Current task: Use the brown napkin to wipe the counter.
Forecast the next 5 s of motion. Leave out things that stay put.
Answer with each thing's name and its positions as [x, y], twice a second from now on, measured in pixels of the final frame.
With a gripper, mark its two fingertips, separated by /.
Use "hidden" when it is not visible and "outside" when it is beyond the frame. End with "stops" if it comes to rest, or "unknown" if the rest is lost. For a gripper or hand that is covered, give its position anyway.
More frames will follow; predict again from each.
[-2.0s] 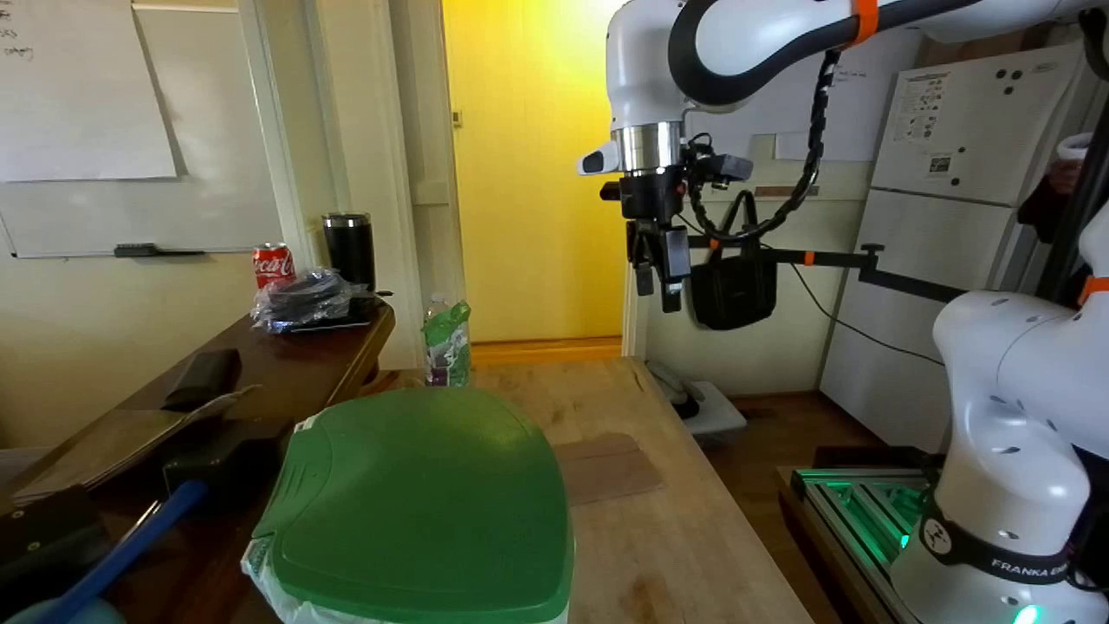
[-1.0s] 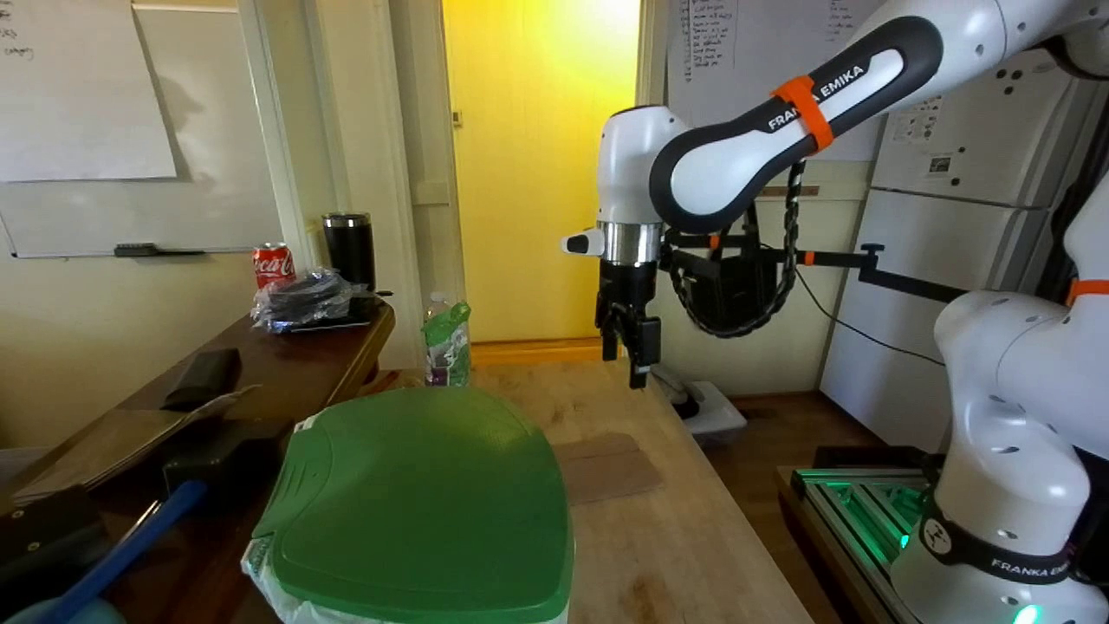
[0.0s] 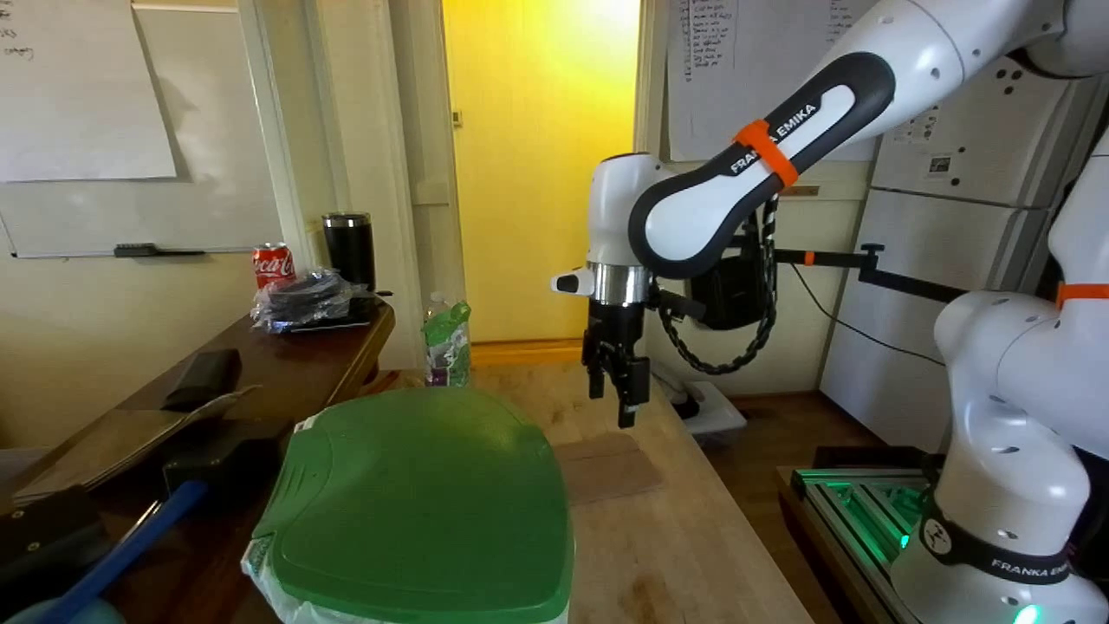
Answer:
brown napkin: [601, 468] [601, 468] [601, 468] [600, 468] [600, 457] [601, 446] [606, 465] [611, 493] [613, 521] [606, 515] [594, 466]
gripper: [597, 399]/[626, 426] [589, 425]/[616, 456] [586, 444]/[608, 477] [585, 464]/[594, 480] [587, 458]/[588, 458] [604, 446]/[604, 447] [609, 466]/[609, 467] [615, 493]/[616, 494] [615, 523]/[616, 524] [607, 529]/[607, 530] [590, 480]/[590, 481]

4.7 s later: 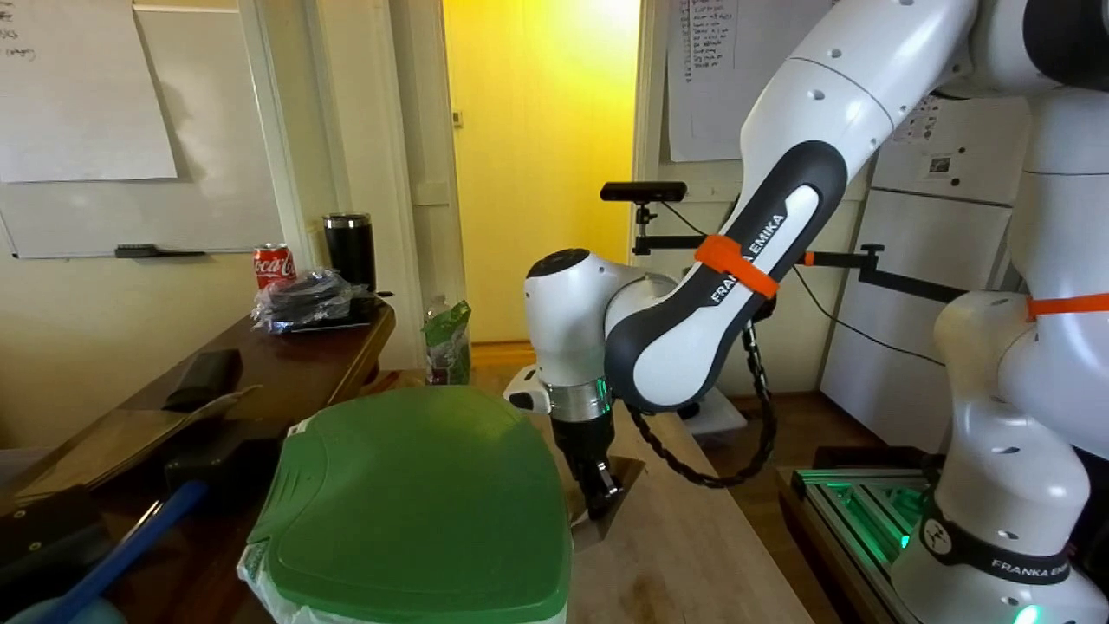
brown napkin: [600, 503] [594, 447] [600, 411] [616, 402] [614, 427] [609, 465] [610, 504] [607, 512] [570, 465] [579, 446] [588, 427]
gripper: [596, 512]/[596, 513] [592, 455]/[592, 456] [602, 412]/[602, 413] [622, 398]/[622, 398] [616, 431]/[616, 431] [609, 472]/[610, 473] [614, 506]/[615, 507] [616, 513]/[617, 513] [571, 479]/[572, 479] [558, 454]/[558, 455] [596, 434]/[596, 434]

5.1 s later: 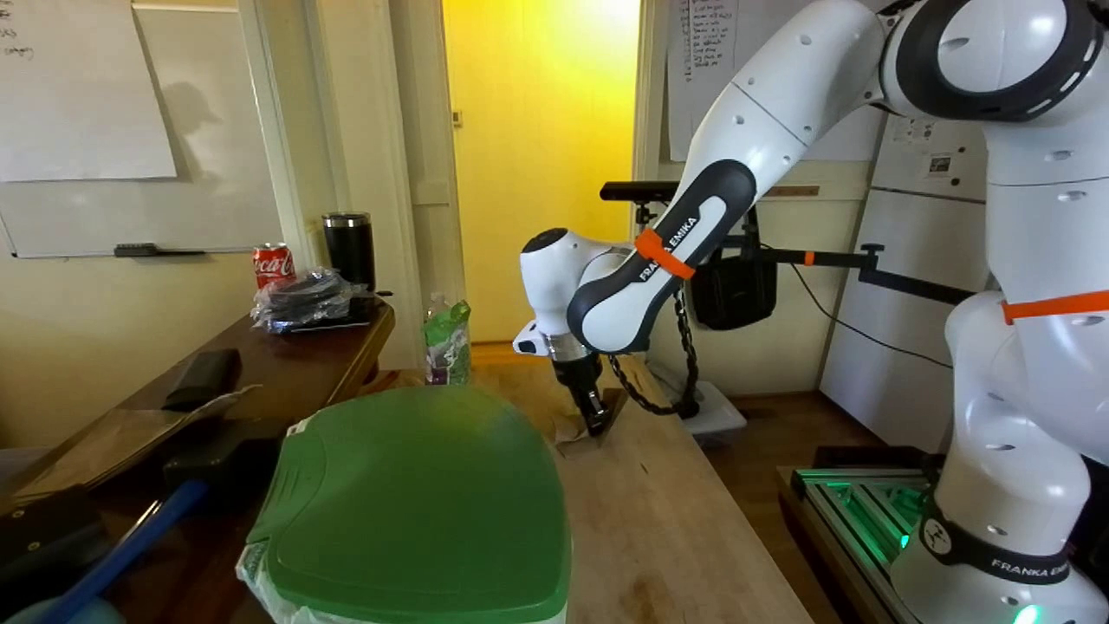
brown napkin: [589, 425] [566, 409] [578, 402] [599, 399] [583, 406] [568, 414] [575, 430] [585, 446] [595, 452] [605, 456] [605, 456]
gripper: [595, 432]/[596, 432] [566, 417]/[566, 418] [588, 407]/[588, 407] [610, 401]/[610, 402] [591, 413]/[591, 414] [572, 423]/[572, 424] [582, 436]/[582, 436] [598, 451]/[598, 452] [597, 452]/[608, 463] [593, 442]/[620, 469] [586, 423]/[612, 453]

